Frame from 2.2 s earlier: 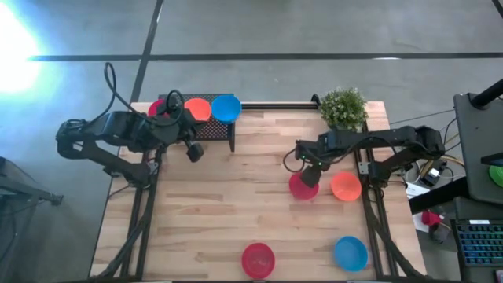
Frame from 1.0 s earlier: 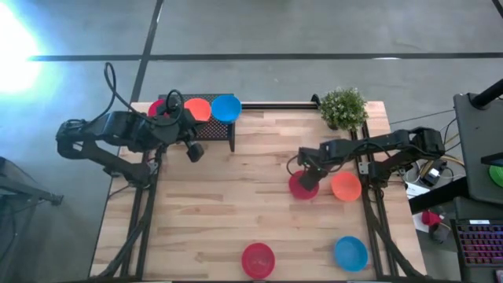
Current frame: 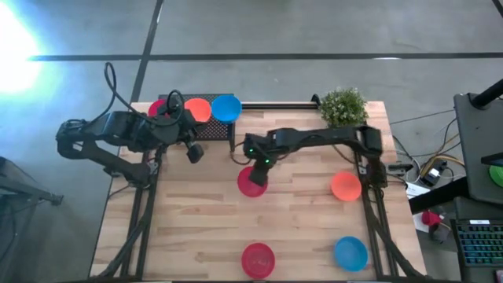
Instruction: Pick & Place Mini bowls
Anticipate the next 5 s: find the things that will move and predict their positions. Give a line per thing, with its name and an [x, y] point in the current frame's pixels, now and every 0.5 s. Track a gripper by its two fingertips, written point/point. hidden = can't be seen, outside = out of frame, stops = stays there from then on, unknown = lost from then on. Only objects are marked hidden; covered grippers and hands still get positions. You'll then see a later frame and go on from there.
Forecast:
robot's left gripper: [208, 124]/[208, 124] [208, 124]/[208, 124] [208, 124]/[208, 124] [207, 133]/[207, 133] [216, 152]/[216, 152] [225, 163]/[227, 166] [230, 173]/[234, 175] [235, 177]/[238, 179] [234, 179]/[238, 181] [235, 181]/[239, 182] [236, 185]/[237, 185]
robot's right gripper: [257, 170]/[257, 170] [253, 174]/[253, 174] [253, 176]/[254, 172] [262, 161]/[264, 155] [281, 150]/[282, 144] [295, 163]/[294, 158] [304, 160]/[303, 155] stops

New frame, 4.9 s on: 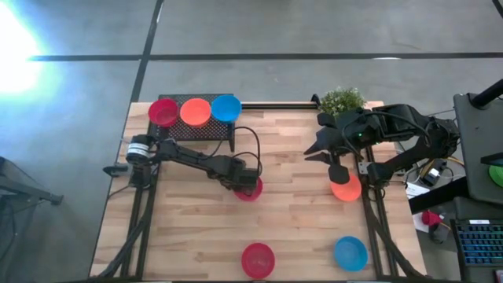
magenta mini bowl: [248, 187] [235, 171] [223, 156] [198, 127] [170, 100] [155, 101] [161, 107] [164, 108] [165, 109] stops
robot's left gripper: [235, 184]/[237, 185] [236, 182]/[236, 182] [213, 152]/[213, 152] [188, 125]/[188, 125] [159, 100]/[159, 100] [139, 102]/[139, 102] [145, 107]/[145, 107] [149, 108]/[149, 108] [151, 110]/[151, 110] stops

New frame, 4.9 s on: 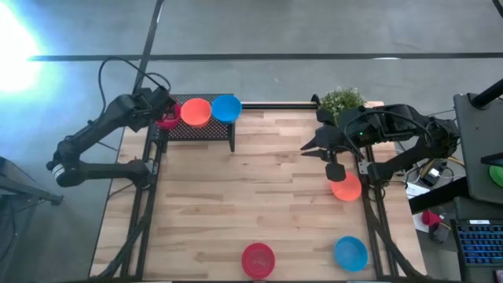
orange mini bowl: [346, 186] [346, 186] [346, 186] [346, 186] [346, 186] [346, 186] [346, 186] [346, 186] [347, 186] [347, 185] [324, 180]
robot's left gripper: [150, 110]/[154, 110] [150, 107]/[154, 107] [151, 106]/[155, 106] [156, 96]/[157, 96] [168, 103]/[168, 103] [191, 110]/[191, 110] [194, 114]/[194, 114] stops
robot's right gripper: [302, 154]/[301, 151] [301, 153]/[301, 149] [301, 153]/[301, 149] [307, 141]/[307, 138] [327, 143]/[328, 142] [331, 164]/[333, 163] [328, 178]/[334, 175] [331, 188]/[337, 186] [331, 192]/[336, 190] [331, 192]/[332, 191] [316, 189]/[316, 189]

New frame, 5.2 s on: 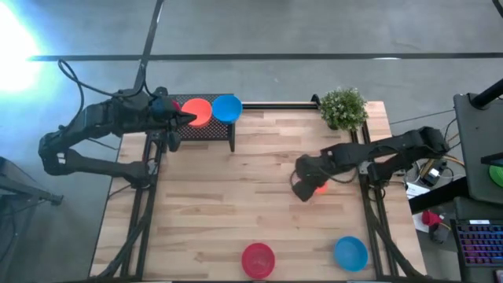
orange mini bowl: [315, 178] hidden hidden hidden [241, 180] stops
robot's left gripper: [196, 117]/[196, 117] [197, 116]/[197, 116] [197, 118]/[197, 118] [198, 118]/[198, 118] [198, 119]/[198, 119] [197, 120]/[197, 120] [194, 127]/[194, 127] [209, 138]/[209, 138] [221, 159]/[221, 159] [226, 166]/[226, 166] [229, 170]/[229, 170]
robot's right gripper: [305, 188]/[305, 188] [277, 188]/[277, 188] [258, 186]/[258, 186] [249, 184]/[249, 184] [247, 187]/[246, 185] [249, 190]/[246, 184] [255, 178]/[253, 171] [271, 167]/[268, 159] [299, 160]/[296, 152] [315, 156]/[312, 148] [316, 156]/[313, 149]

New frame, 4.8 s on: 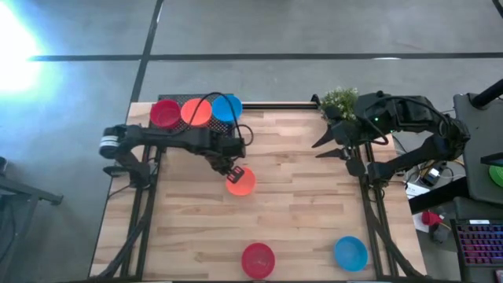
orange mini bowl: [240, 181] [240, 181] [240, 181] [240, 181] [240, 181] [240, 181] [240, 181] [229, 161] [218, 141] [209, 126] [204, 118]
robot's left gripper: [228, 170]/[228, 170] [229, 170]/[229, 170] [229, 171]/[229, 171] [226, 174]/[226, 175] [227, 170]/[230, 172] [229, 172]/[232, 174] [230, 175]/[231, 176] [233, 176]/[233, 176] [216, 149]/[216, 149] [192, 114]/[192, 114] [183, 102]/[183, 102]

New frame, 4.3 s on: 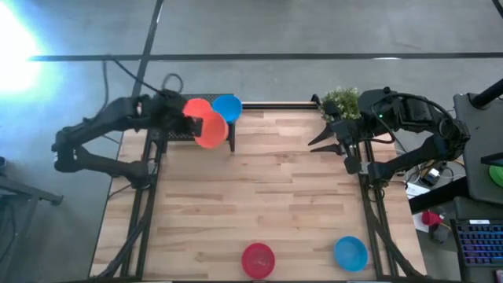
orange mini bowl: [211, 130] [206, 121] [201, 113] [196, 105] [196, 105] [196, 108] stops
robot's left gripper: [201, 127]/[201, 127] [184, 103]/[184, 103] [184, 102]/[184, 102] [184, 102]/[184, 102] [183, 103]/[183, 103] [182, 103]/[186, 103] [181, 95]/[186, 96] [184, 95]/[188, 96] [193, 98]/[193, 98] [188, 105]/[188, 105] [189, 106]/[189, 106]
robot's right gripper: [310, 151]/[309, 146] [310, 150]/[308, 146] [310, 150]/[308, 146] [310, 151]/[308, 145] [310, 150]/[308, 146] [310, 150]/[308, 146] [310, 150]/[308, 146] [310, 150]/[308, 146] [319, 157]/[319, 154] [342, 186]/[342, 186] [354, 215]/[354, 215]

